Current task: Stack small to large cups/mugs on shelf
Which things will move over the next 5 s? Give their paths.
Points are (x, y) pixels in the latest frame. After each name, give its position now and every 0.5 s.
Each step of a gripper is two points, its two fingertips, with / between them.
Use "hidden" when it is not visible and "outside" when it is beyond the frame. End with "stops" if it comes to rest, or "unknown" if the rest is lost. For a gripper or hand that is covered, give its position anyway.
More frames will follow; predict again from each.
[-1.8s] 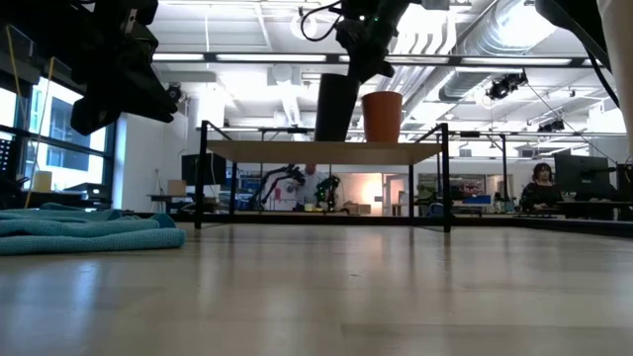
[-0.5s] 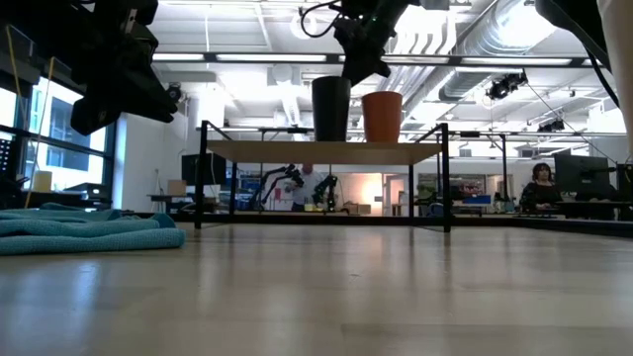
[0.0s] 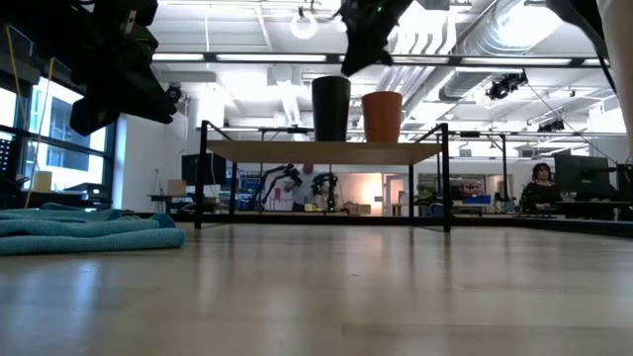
yellow cup: (625, 69) (625, 69) (625, 69) (625, 69) (625, 69) (627, 59) (629, 48) hidden hidden hidden hidden
robot's left gripper: (170, 125)/(174, 120) (189, 97)/(191, 89) (246, 47)/(243, 33) outside outside outside outside (579, 77)/(603, 50) (560, 93)/(580, 70) (574, 33)/outside outside
robot's right gripper: (342, 74)/(345, 77) (389, 5)/(391, 9) outside (525, 7)/(526, 15) (557, 87)/(558, 93) (597, 109)/(595, 114) (585, 85)/(583, 91) (586, 81)/(584, 87) (584, 80)/(581, 86) (596, 72)/(592, 79) (581, 65)/(577, 72)

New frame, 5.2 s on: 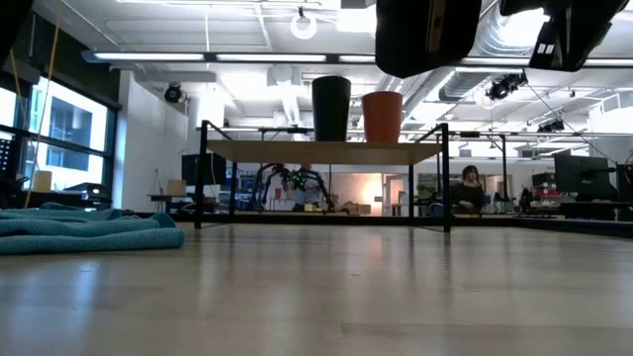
robot's left gripper: outside (573, 10)/outside (582, 16)/outside (594, 15)/outside (604, 10)/outside outside (613, 7)/outside (618, 48)/outside (604, 85)/outside (619, 133)/(629, 125) (427, 91)/(428, 91)
robot's right gripper: (577, 57)/(572, 66) outside/(595, 15) outside/(584, 21) outside/(571, 28) outside/(568, 26) outside/(563, 26) outside/(558, 22) outside/(557, 23) outside/(556, 23) outside/(556, 25) outside/(565, 34)

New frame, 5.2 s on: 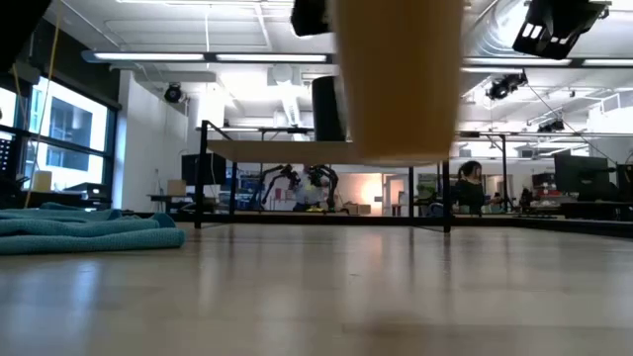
yellow cup: (400, 67) (326, 57) (299, 40) (284, 60) (275, 77) (273, 82) (275, 95) (271, 100) stops
robot's left gripper: (369, 89)/(369, 89) (321, 75)/(321, 75) (297, 51)/(297, 51) (283, 63)/(283, 63) (269, 78)/(269, 78) (268, 79)/(268, 79) (268, 92)/(268, 92) (263, 98)/(263, 98) stops
robot's right gripper: outside/(565, 34) outside/(549, 31) outside/(502, 11) outside/(470, 8) outside/(461, 11) outside/(448, 21) stops

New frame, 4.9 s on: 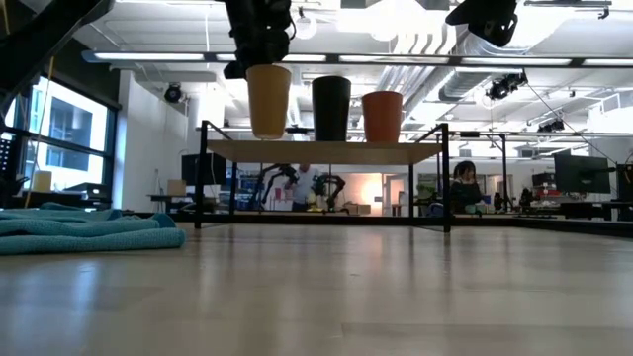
robot's left gripper: (262, 98)/(262, 98) (263, 105)/(263, 105) (263, 107)/(263, 107) (262, 107)/(262, 107) (262, 107)/(262, 107) (264, 110)/(264, 110) (264, 111)/(267, 110) (266, 106)/(270, 104) (267, 95)/(271, 92) (262, 70)/(266, 67) (248, 3)/outside

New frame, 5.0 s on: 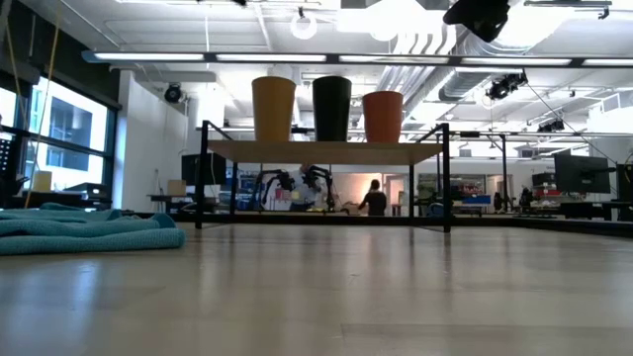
robot's left gripper: (248, 3)/outside outside outside outside outside outside outside outside outside outside (209, 6)/outside
robot's right gripper: outside/(444, 21) outside/(395, 4) outside outside outside outside outside outside outside outside outside

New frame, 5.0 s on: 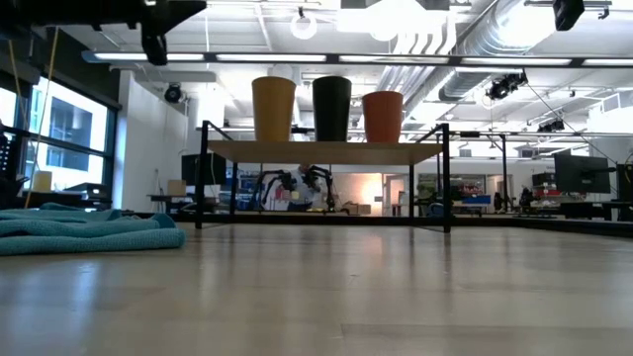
robot's left gripper: (209, 6)/outside outside (171, 15)/(168, 4) (170, 21)/(166, 10) (168, 45)/(165, 35) (159, 31)/(155, 21) (162, 40)/(157, 31) (159, 32)/(153, 23) (155, 79)/(148, 70) stops

